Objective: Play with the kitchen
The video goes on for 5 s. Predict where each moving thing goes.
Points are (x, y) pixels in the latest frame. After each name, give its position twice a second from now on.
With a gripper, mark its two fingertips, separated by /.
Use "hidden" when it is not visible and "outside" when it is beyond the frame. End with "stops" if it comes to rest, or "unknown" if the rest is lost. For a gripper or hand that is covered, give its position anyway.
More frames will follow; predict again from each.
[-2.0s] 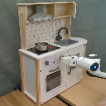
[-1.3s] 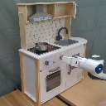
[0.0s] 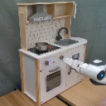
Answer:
gripper: (63, 61)/(68, 64) (63, 62)/(68, 67) (64, 64)/(68, 70) (65, 66)/(68, 73) (65, 66)/(67, 74) (65, 65)/(66, 73) (65, 63)/(66, 72) (64, 63)/(65, 71) (62, 63)/(63, 71) (60, 64)/(61, 72) (57, 64)/(58, 72)

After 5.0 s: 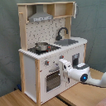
white toy oven door with window: (53, 81) (54, 81) (55, 82) (56, 83) (57, 84) (58, 85) (59, 86) (59, 87) stops
gripper: (57, 64)/(58, 72) (57, 66)/(57, 70) (58, 68)/(58, 68) (60, 70)/(60, 70) (62, 71)/(62, 71) (63, 73)/(63, 73) (63, 74)/(63, 74) (64, 75)/(64, 75) (65, 71)/(65, 79) (67, 71)/(67, 79) (69, 69)/(69, 78)

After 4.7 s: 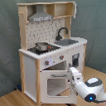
gripper: (68, 71)/(68, 79) (68, 67)/(68, 76) (68, 62)/(68, 72) (67, 58)/(69, 67) (67, 53)/(70, 62) (67, 47)/(71, 55) (68, 42)/(72, 50) (68, 39)/(74, 47) (70, 38)/(76, 44) (71, 39)/(79, 44) (73, 42)/(81, 46)

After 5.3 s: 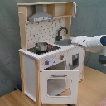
gripper: (75, 45)/(83, 48) (76, 49)/(85, 52) (78, 54)/(87, 57) (79, 58)/(88, 60) (81, 60)/(91, 62) (81, 62)/(91, 63) (79, 63)/(88, 63) (76, 63)/(85, 63) (72, 64)/(81, 64) (70, 67)/(79, 66) (70, 68)/(78, 67)

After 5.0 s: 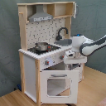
white toy oven door with window: (59, 87) (59, 87) (59, 87) (59, 87) (59, 87) (59, 87) (59, 87) (59, 88) (60, 89) (59, 91) (59, 91)
gripper: (70, 68)/(78, 67) (68, 69)/(77, 68) (67, 69)/(75, 69) (68, 69)/(71, 69) (70, 70)/(70, 70) (70, 73)/(70, 73) (70, 75)/(70, 75) (69, 77)/(69, 77) (68, 80)/(68, 80) (67, 82)/(67, 82) (66, 81)/(66, 81)

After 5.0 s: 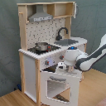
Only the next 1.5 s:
gripper: (66, 81)/(66, 81) (60, 78)/(70, 81) (58, 74)/(68, 77) (59, 71)/(68, 75)

